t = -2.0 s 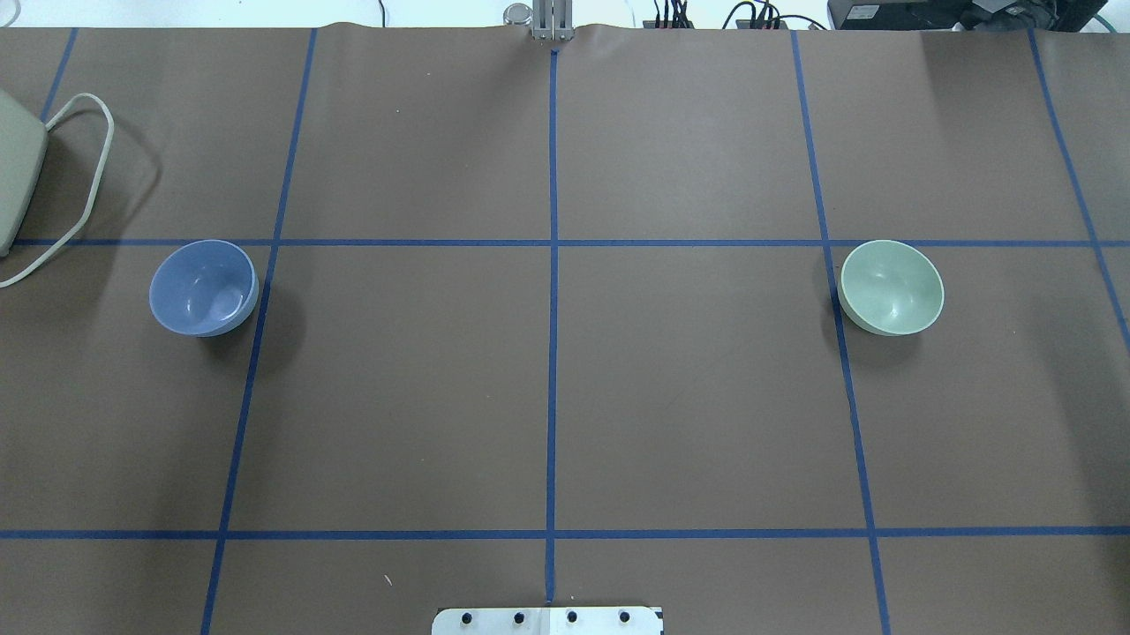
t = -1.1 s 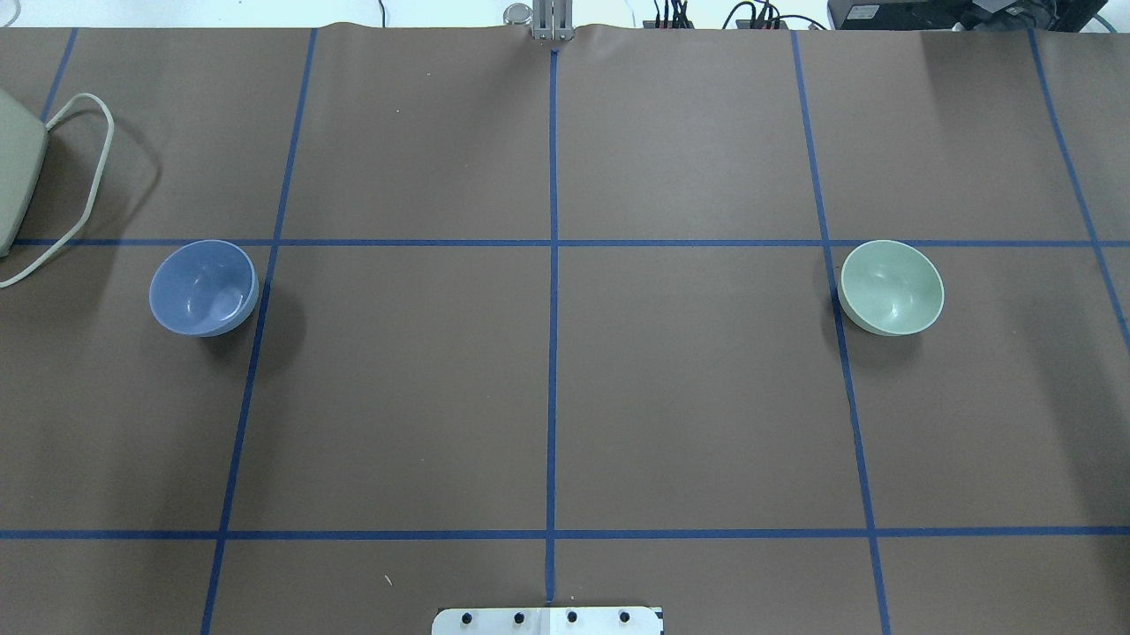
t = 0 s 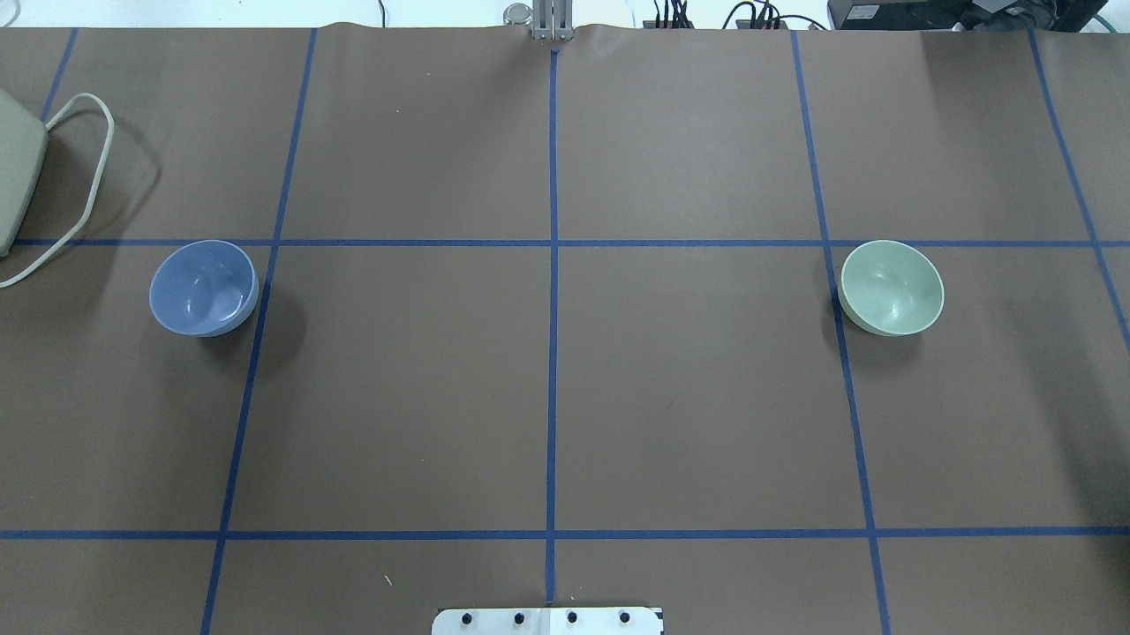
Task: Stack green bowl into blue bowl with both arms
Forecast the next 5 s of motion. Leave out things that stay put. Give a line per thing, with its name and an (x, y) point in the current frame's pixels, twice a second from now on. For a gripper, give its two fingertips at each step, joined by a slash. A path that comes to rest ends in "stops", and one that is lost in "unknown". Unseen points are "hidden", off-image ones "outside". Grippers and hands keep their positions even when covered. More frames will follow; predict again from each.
blue bowl: (203, 289) (203, 289) (203, 289) (201, 286) (237, 273) (354, 256) (521, 300) (551, 315) (560, 328) stops
robot's left gripper: outside (11, 241)/(77, 246) (111, 271)/(171, 276) (161, 275)/(175, 277) (197, 268)/(200, 268) (325, 255)/(328, 255) (469, 298)/(471, 298) (502, 313)/(505, 313) (511, 327)/(513, 327) (497, 327)/(526, 327) (430, 286)/(501, 285)
robot's right gripper: outside (1124, 237)/outside (1119, 241)/outside (1118, 240)/outside stops

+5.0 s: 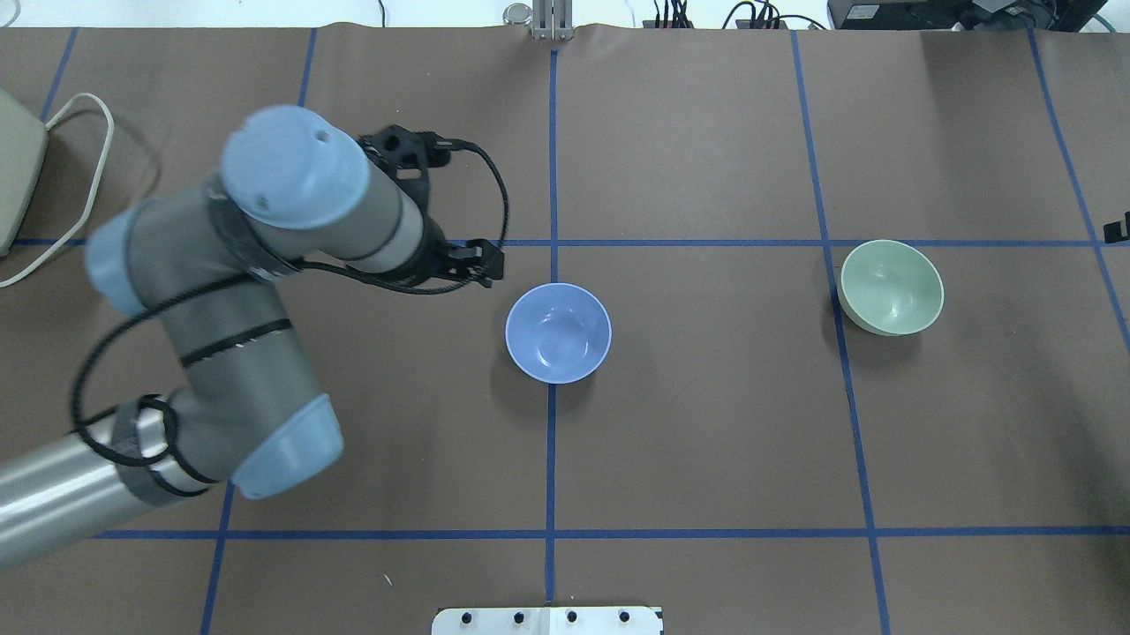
green bowl: (890, 288) (890, 288) (890, 288) (890, 288) (890, 288) (891, 288) (892, 289) (857, 268) (779, 227) (629, 226) (542, 297)
robot's left gripper: (415, 280)/(487, 279) (170, 192)/(249, 208) outside outside outside outside outside outside outside outside outside
robot's right gripper: (1108, 236)/outside (1043, 238)/(1109, 245) (959, 267)/(1026, 273) (950, 281)/(1016, 282) (920, 285)/(979, 282) (914, 285)/(955, 283) (934, 287)/(938, 287) (923, 281)/(926, 281) (831, 232)/(834, 233) (671, 227)/(674, 228) (590, 315)/(594, 316)

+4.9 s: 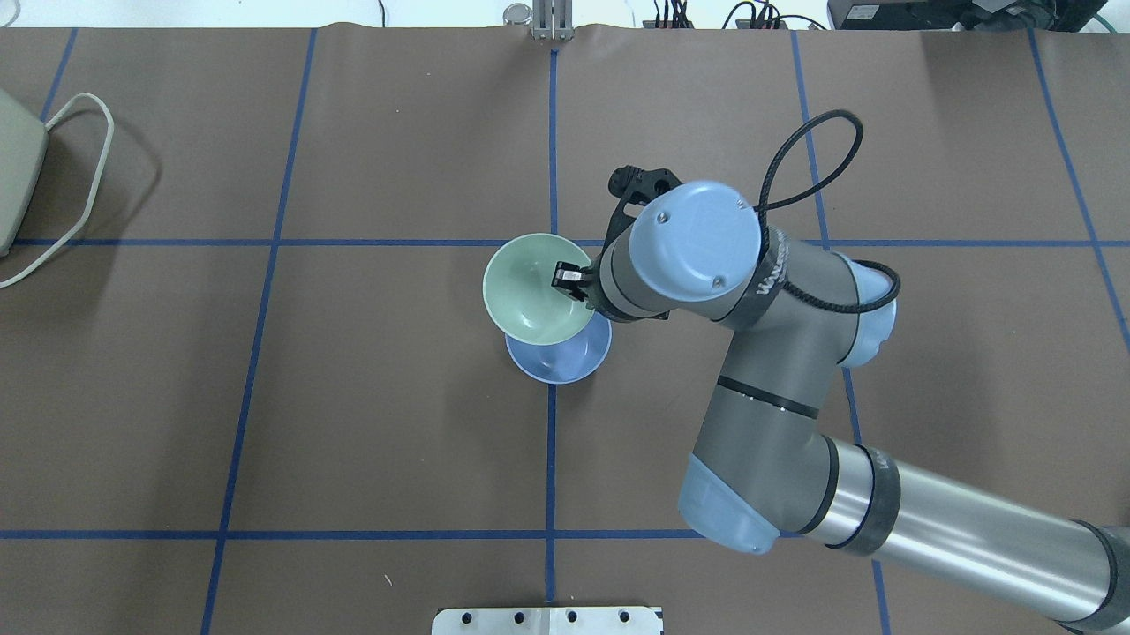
green bowl: (540, 289) (551, 325) (558, 330) stops
robot's right gripper: (593, 301)/(597, 302) (600, 337)/(604, 338) (606, 341)/(610, 341) (605, 341)/(608, 341) (603, 340)/(606, 341) (600, 338)/(607, 340) (590, 283)/(648, 296) (701, 176)/(771, 187) (925, 172)/(996, 170) outside outside

